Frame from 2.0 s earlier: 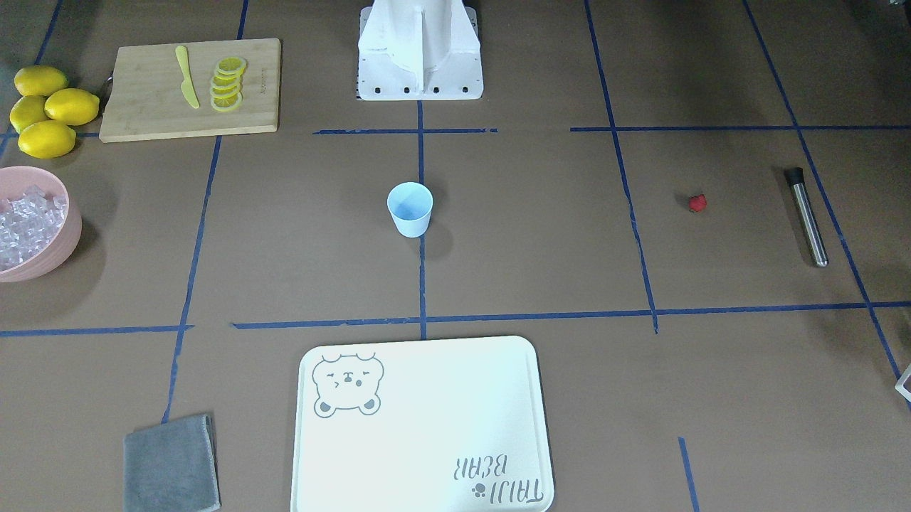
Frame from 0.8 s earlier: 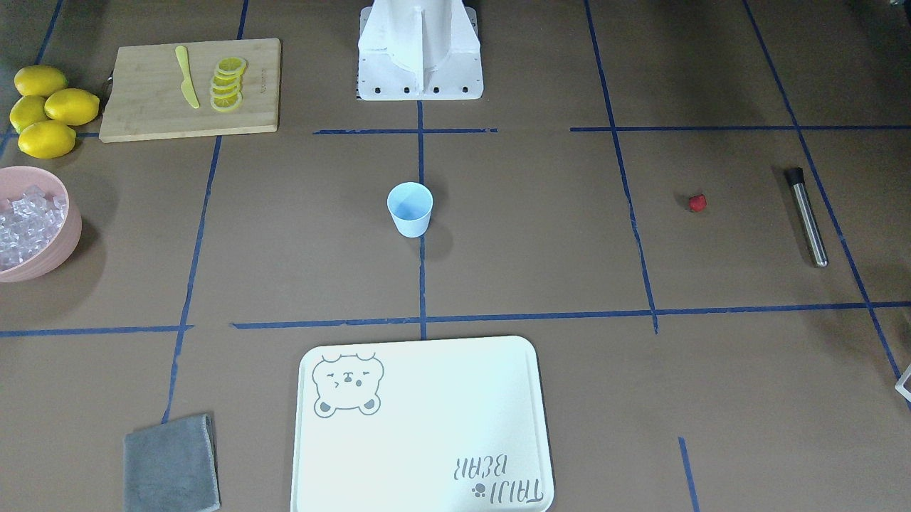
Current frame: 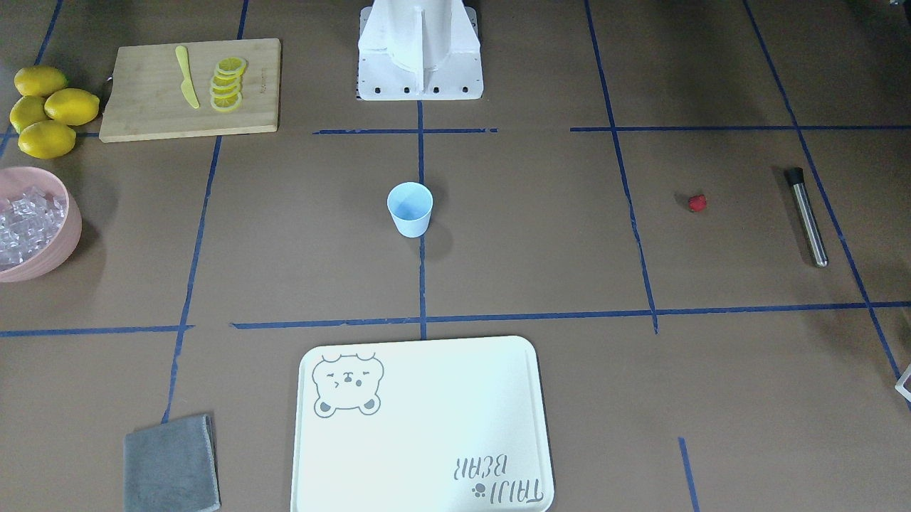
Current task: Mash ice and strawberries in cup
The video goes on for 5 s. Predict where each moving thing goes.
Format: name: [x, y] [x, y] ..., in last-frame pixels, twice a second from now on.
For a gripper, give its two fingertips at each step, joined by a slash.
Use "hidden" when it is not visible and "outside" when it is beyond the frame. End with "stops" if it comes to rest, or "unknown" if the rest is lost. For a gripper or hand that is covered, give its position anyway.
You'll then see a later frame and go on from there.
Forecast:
robot's right gripper: outside outside outside outside [6, 210]/outside [4, 213]/outside [12, 213]/outside [13, 214]/outside [6, 219]/outside outside outside

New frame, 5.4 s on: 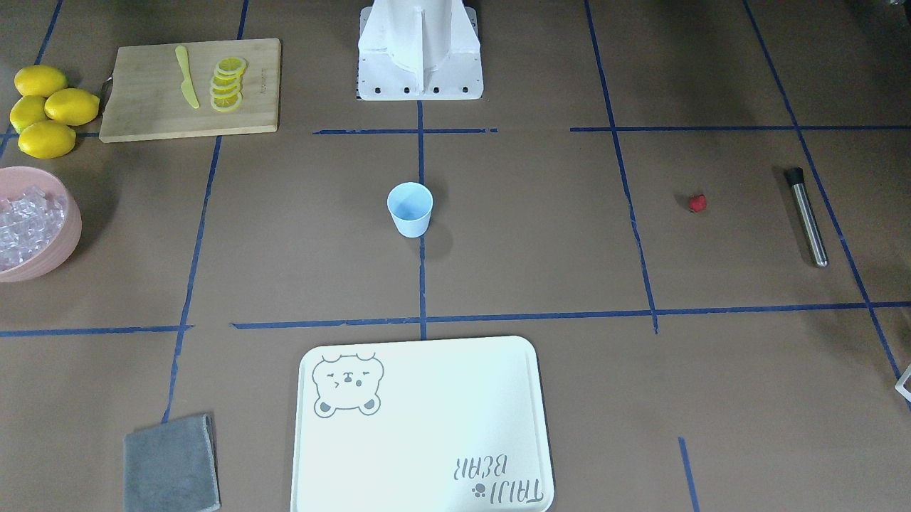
clear ice cube: hidden hidden [393, 176] [399, 181] [407, 188] [412, 198] [408, 218] stops
robot's right gripper: outside [193, 203]/[179, 208] [373, 173]/[360, 175] [424, 190]/[411, 191] [425, 192]/[412, 193] [423, 194]/[411, 195] [427, 194]/[404, 196] [441, 190]/[389, 194] [437, 188]/[384, 193] [348, 164]/[286, 169] [158, 150]/[88, 162]

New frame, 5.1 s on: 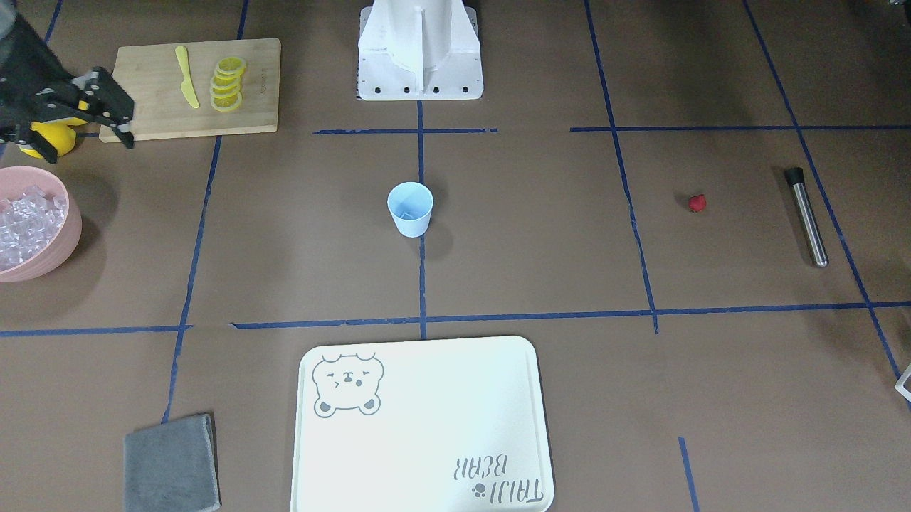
clear ice cube: [24, 208] [24, 208] [24, 208] [24, 208] [24, 208] [24, 208] [24, 208] [23, 205] [17, 193] [12, 181] [82, 175]
robot's right gripper: [130, 148]/[59, 162] [33, 154]/outside [29, 169]/outside [31, 190]/outside [49, 197]/outside [49, 199]/[3, 215] [46, 202]/[11, 214] [45, 204]/[13, 214] [36, 208]/[23, 213] [14, 184]/[1, 188] [71, 176]/[56, 182]

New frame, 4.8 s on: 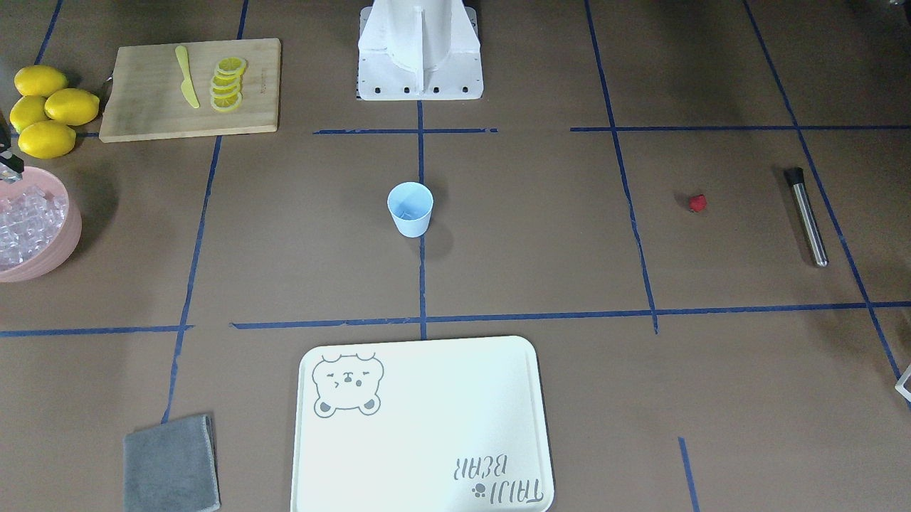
clear ice cube: [9, 174] [183, 177] [266, 181] [336, 185] [402, 190] [407, 204] [411, 216] stops
robot's right gripper: [24, 172]/[10, 178] [189, 178]/[175, 184] [371, 181]/[358, 183] [410, 188]/[397, 190] [412, 190]/[397, 191] [421, 188]/[387, 191] [431, 183]/[378, 189] [388, 193]/[330, 200] [203, 175]/[140, 188] [41, 167]/outside [12, 205]/outside

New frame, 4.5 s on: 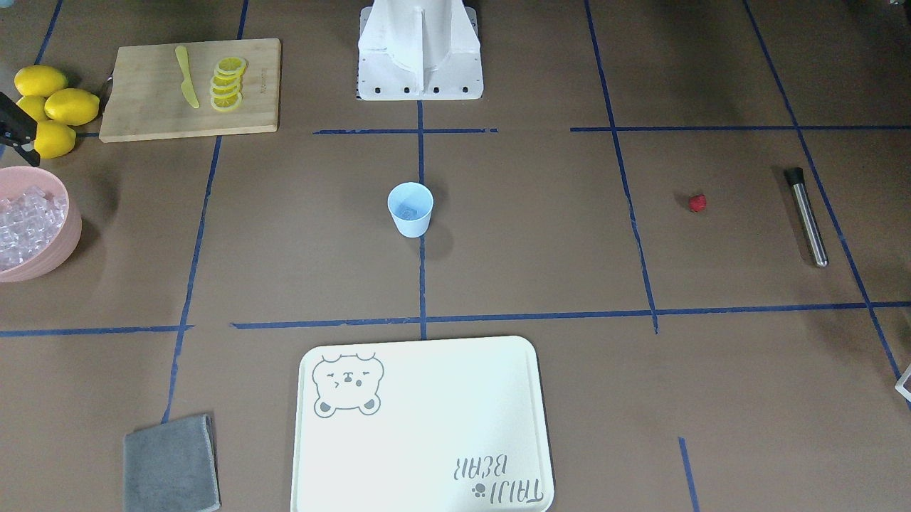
clear ice cube: [14, 238] [14, 238] [14, 238] [14, 238] [14, 238] [14, 238] [14, 238] [13, 235] [9, 226] [5, 216] [91, 207]
robot's right gripper: [40, 167]/outside [12, 205]/outside [11, 225]/outside [16, 238]/outside [25, 237]/outside [25, 238]/outside [29, 237]/outside [29, 237]/outside [15, 235]/[2, 237] [16, 221]/[1, 224] [63, 205]/[47, 208]

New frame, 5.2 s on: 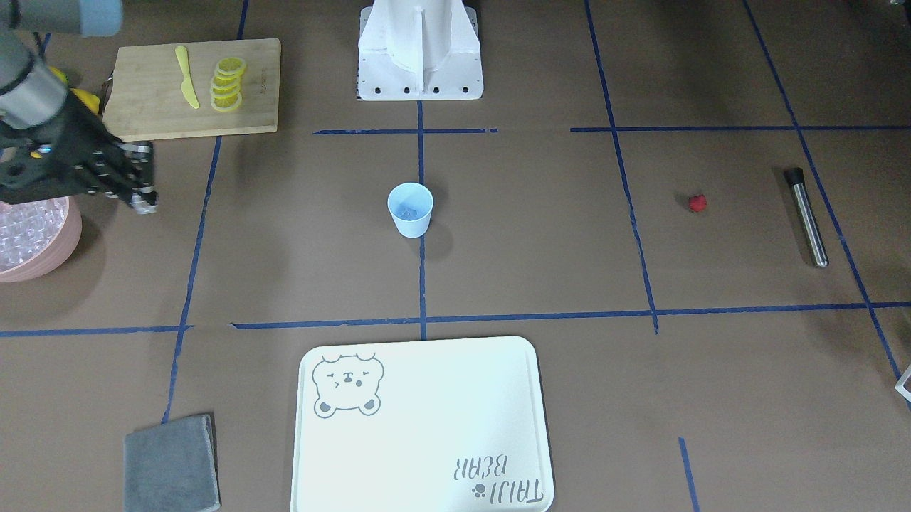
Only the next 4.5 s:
clear ice cube: [144, 203] [265, 197] [386, 191] [416, 191] [414, 192] [412, 199] [411, 210] stops
robot's left gripper: outside outside outside outside outside outside outside outside outside/[905, 148] [848, 150]/[796, 146]
robot's right gripper: [156, 204]/[142, 206] [356, 194]/[342, 195] [427, 189]/[414, 189] [426, 191]/[413, 190] [423, 192]/[411, 192] [422, 194]/[409, 193] [433, 193]/[395, 192] [443, 188]/[389, 187] [436, 186]/[377, 186] [343, 207]/[278, 211]

